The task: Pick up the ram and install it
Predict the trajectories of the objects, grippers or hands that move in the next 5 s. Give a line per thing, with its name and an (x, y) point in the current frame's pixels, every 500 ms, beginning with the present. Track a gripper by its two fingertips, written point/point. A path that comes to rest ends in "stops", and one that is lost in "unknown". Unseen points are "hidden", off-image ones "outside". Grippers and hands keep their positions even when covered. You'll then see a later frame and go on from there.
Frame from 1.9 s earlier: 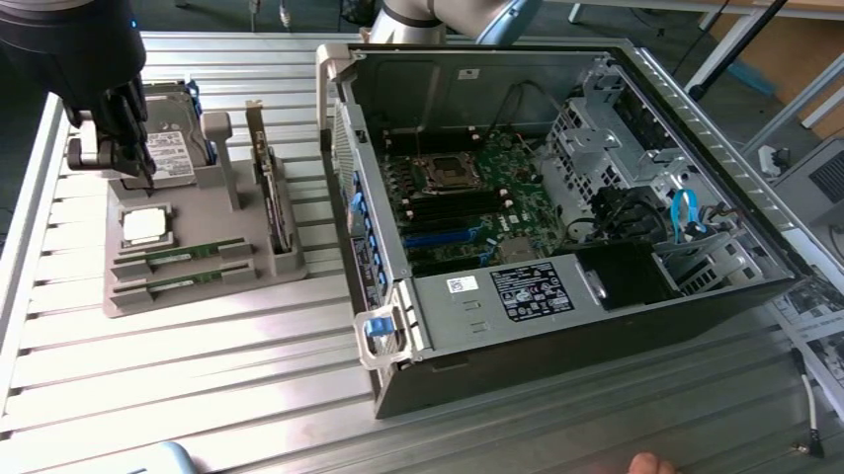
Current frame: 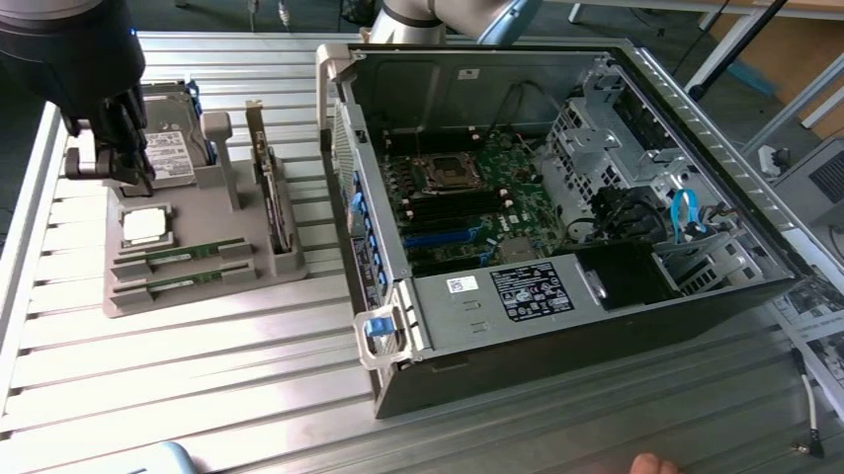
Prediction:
gripper: (142, 179)/(141, 191) (143, 179)/(141, 192) (144, 182)/(142, 194) (145, 184)/(143, 196) (146, 186)/(144, 198) (147, 188)/(145, 200) (148, 191)/(146, 203) (149, 193)/(147, 205) (150, 195)/(148, 207) stops

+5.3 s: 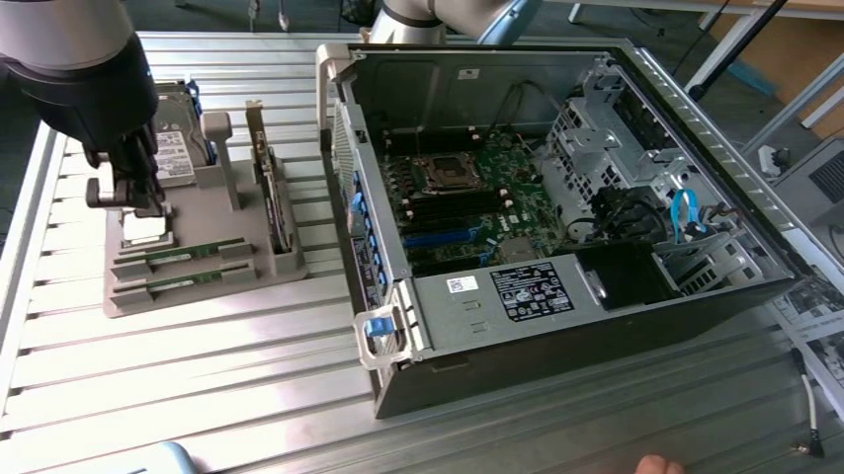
gripper: (152, 201)/(151, 212) (153, 203)/(152, 215) (154, 205)/(153, 217) (156, 207)/(154, 219) (157, 210)/(155, 222) (158, 213)/(157, 225) (160, 216)/(158, 228) (161, 219)/(160, 230) stops

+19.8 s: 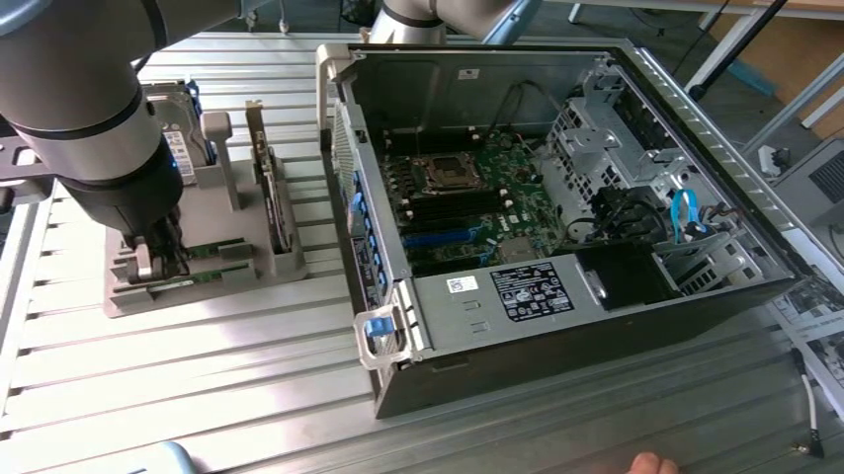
gripper: (177, 261)/(177, 273) (177, 261)/(177, 273) (177, 263)/(177, 274) (177, 263)/(177, 275) (177, 264)/(177, 276) (178, 267)/(178, 279) (179, 268)/(179, 280) (180, 268)/(180, 280) (187, 268)/(187, 279) (193, 267)/(194, 278) (198, 266)/(198, 278)

